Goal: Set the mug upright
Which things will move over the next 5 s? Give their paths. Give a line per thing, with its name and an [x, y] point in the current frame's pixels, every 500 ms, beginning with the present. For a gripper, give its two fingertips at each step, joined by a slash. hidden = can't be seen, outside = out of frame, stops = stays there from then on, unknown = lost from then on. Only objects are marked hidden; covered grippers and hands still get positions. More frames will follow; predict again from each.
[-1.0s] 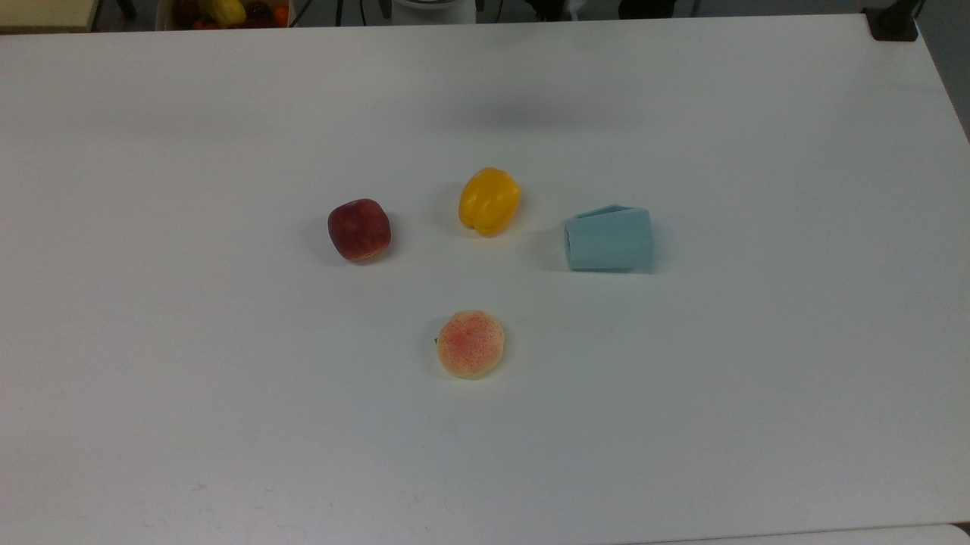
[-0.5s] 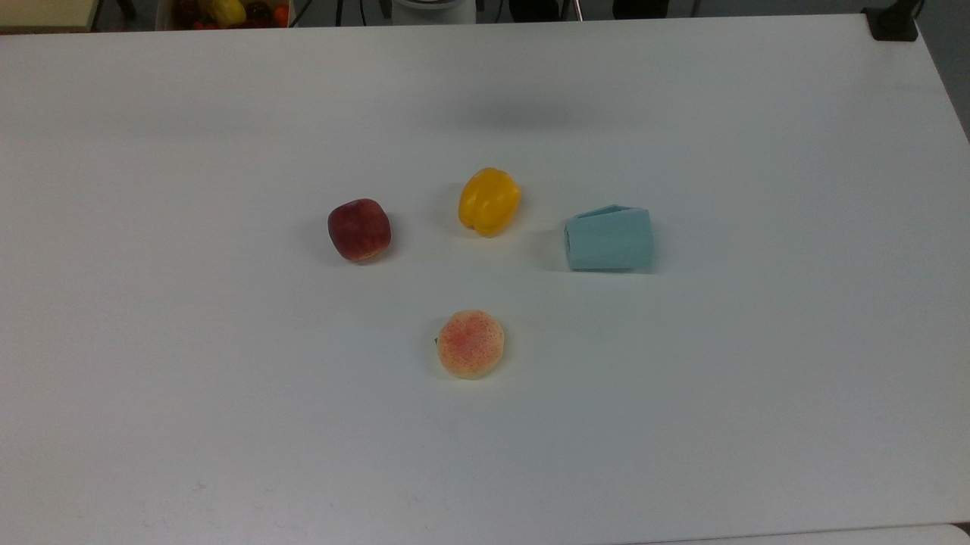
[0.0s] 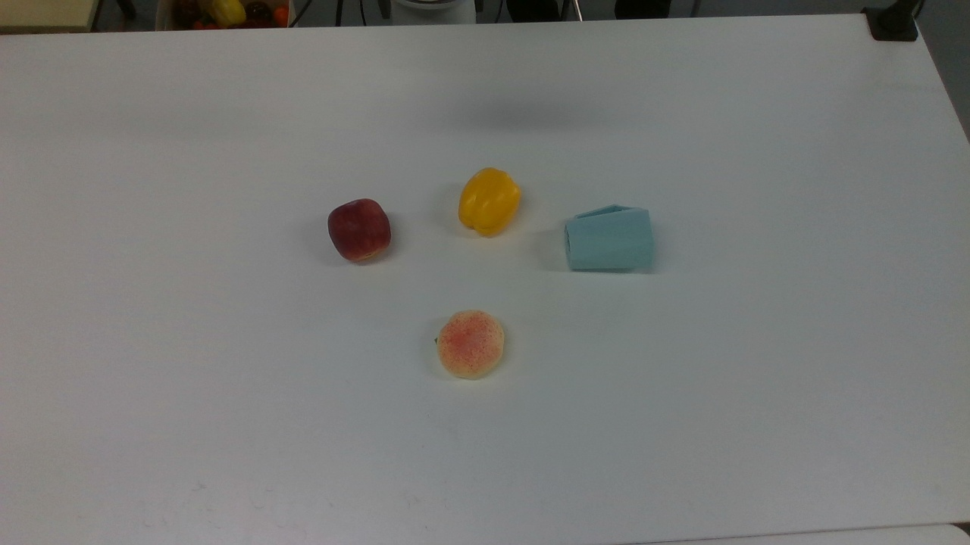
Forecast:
light blue hexagonal mug: [609, 241] [609, 241] [609, 241] [609, 241] [609, 241] [609, 241] [598, 241] [585, 239] [590, 220] [570, 213] [490, 227]
gripper: [389, 14]/[474, 9] [452, 32]/[534, 27] [548, 86]/[620, 100] [624, 162]/[686, 186] [635, 207]/[691, 229] [612, 215]/[662, 240] [579, 223]/[617, 247] [569, 228]/[585, 239] [564, 203]/[569, 205] [543, 199]/[549, 200] [456, 231]/[462, 231]

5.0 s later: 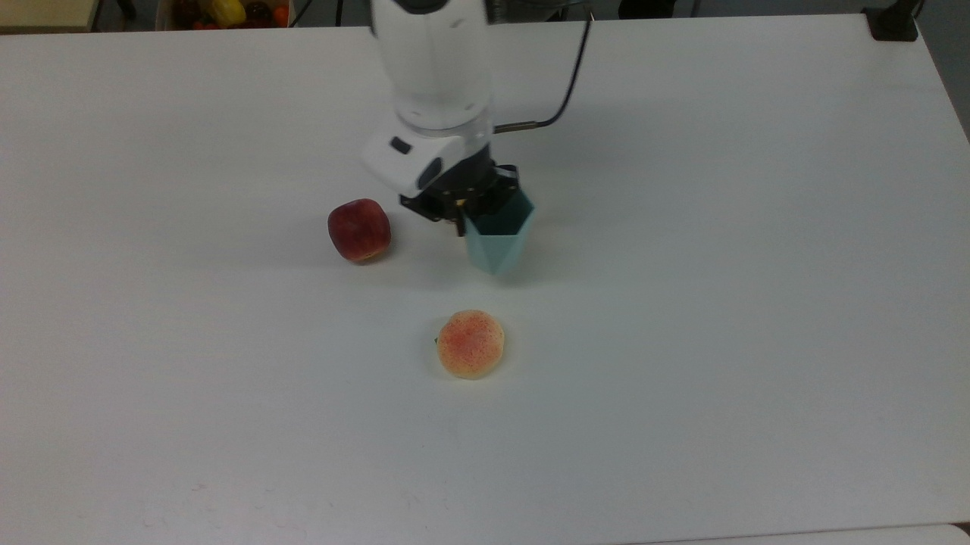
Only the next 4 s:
light blue hexagonal mug: [497, 227] [392, 224] [256, 206] [243, 212] stops
gripper: [463, 231]/[470, 230] [360, 230]/[367, 229] [222, 212]/[228, 211] [210, 220]/[216, 219] [196, 225]/[238, 215] [172, 167]/[254, 163] outside outside unknown

